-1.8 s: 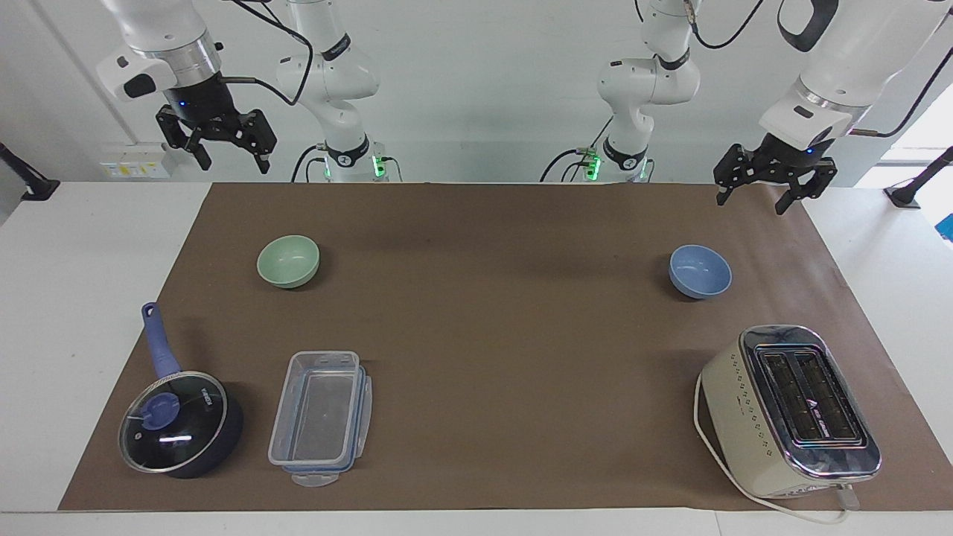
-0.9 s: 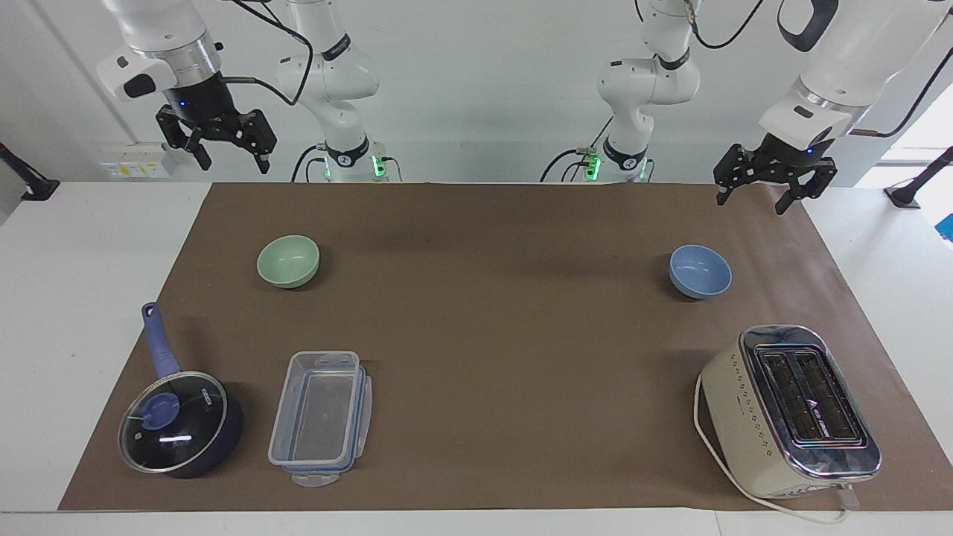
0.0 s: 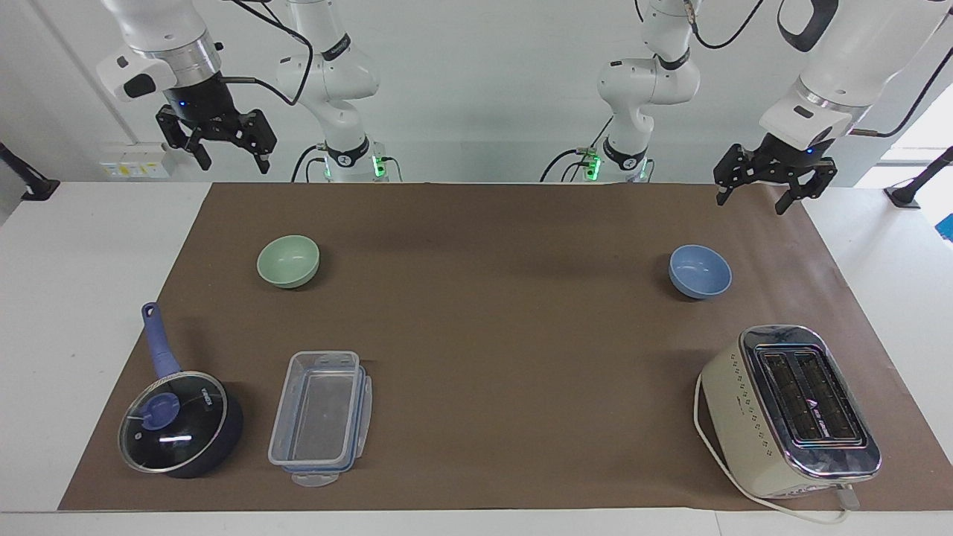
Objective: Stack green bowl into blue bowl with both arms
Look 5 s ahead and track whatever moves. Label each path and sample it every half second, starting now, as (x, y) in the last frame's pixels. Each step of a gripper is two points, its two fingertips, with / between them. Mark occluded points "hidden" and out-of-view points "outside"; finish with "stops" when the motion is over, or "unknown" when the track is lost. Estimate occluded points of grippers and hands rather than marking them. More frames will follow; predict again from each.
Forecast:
robot's left gripper: (724, 201)/(779, 209) (724, 201)/(779, 209) (724, 201)/(779, 209) (724, 201)/(779, 209) (723, 201)/(778, 209) (726, 202)/(780, 209) (744, 211)/(796, 216) (753, 235)/(800, 241) (731, 261)/(773, 267) (722, 280)/(759, 288) (708, 280)/(741, 287)

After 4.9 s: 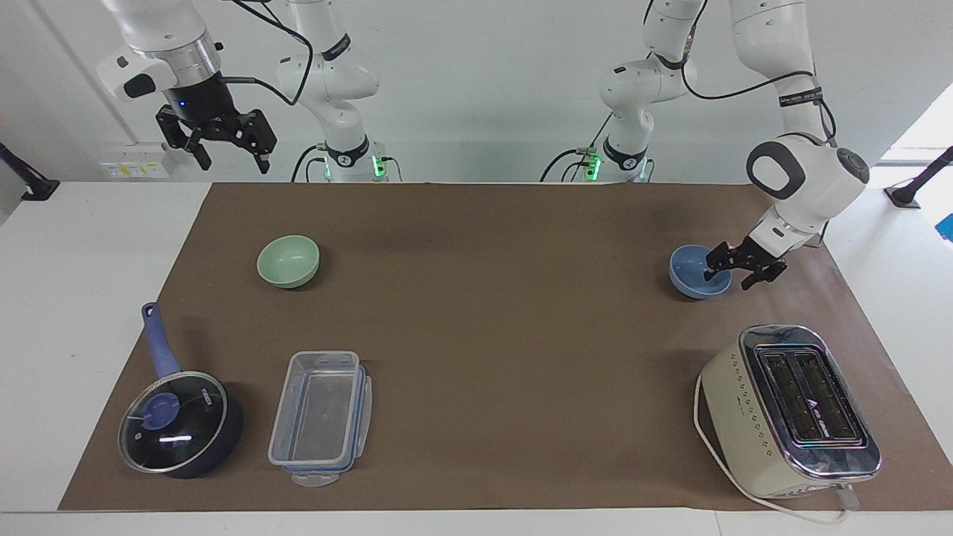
blue bowl: (700, 271) (694, 270) (684, 263) (630, 256) (570, 250) (510, 251) (490, 263) stops
robot's left gripper: (709, 280)/(744, 287) (712, 282)/(720, 284) (710, 275)/(712, 276) (672, 265)/(674, 265) (594, 261)/(596, 261) (527, 262)/(529, 263) (511, 273)/(517, 273) (509, 268)/(544, 273) (566, 269)/(607, 275) (665, 228)/(713, 238) (702, 206)/(755, 217)
robot's right gripper: (209, 166)/(263, 170) (209, 166)/(263, 170) (209, 166)/(263, 170) (209, 166)/(263, 170) (209, 166)/(263, 170) (209, 166)/(263, 170) (208, 167)/(263, 170) (208, 208)/(257, 211) (241, 259)/(283, 261) (240, 268)/(280, 266) (251, 267)/(279, 266)

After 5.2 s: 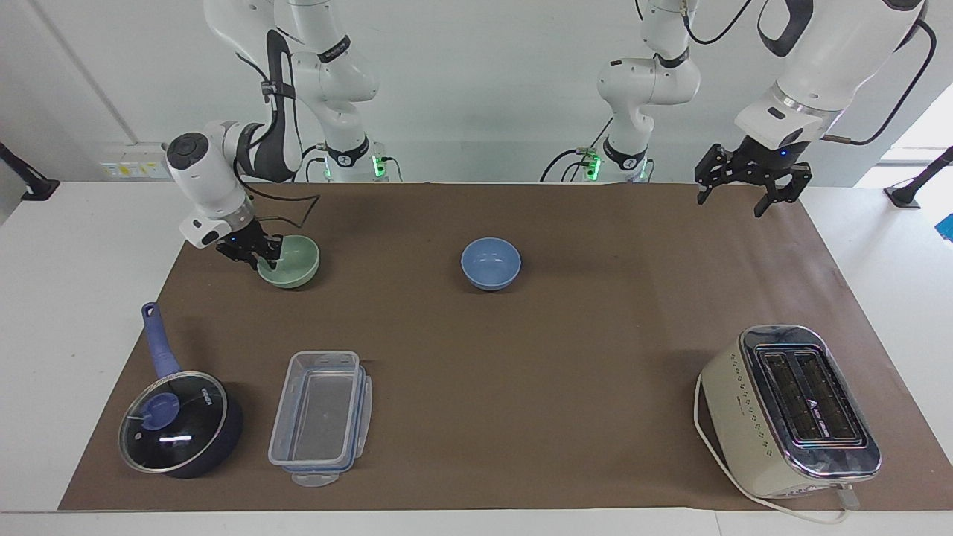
green bowl: (287, 261) (284, 261) (294, 254) (357, 255) (445, 256) (488, 260) stops
robot's right gripper: (256, 268)/(273, 267) (257, 264)/(259, 264) (261, 260)/(263, 260) (325, 261)/(328, 261) (424, 264)/(426, 264) (456, 265)/(458, 265) (461, 259)/(463, 259) (461, 260)/(463, 260) (458, 261)/(466, 261) (436, 260)/(476, 258) (350, 247)/(396, 249)

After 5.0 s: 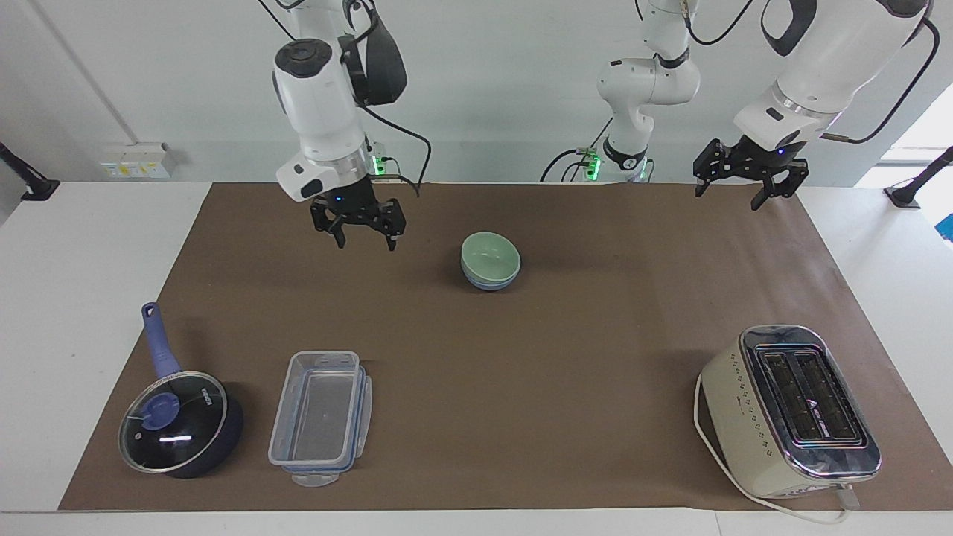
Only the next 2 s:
robot's right gripper: (347, 246)/(394, 249) (285, 224)/(332, 229) (228, 210)/(275, 216) (202, 173)/(253, 178) (194, 170)/(249, 175)

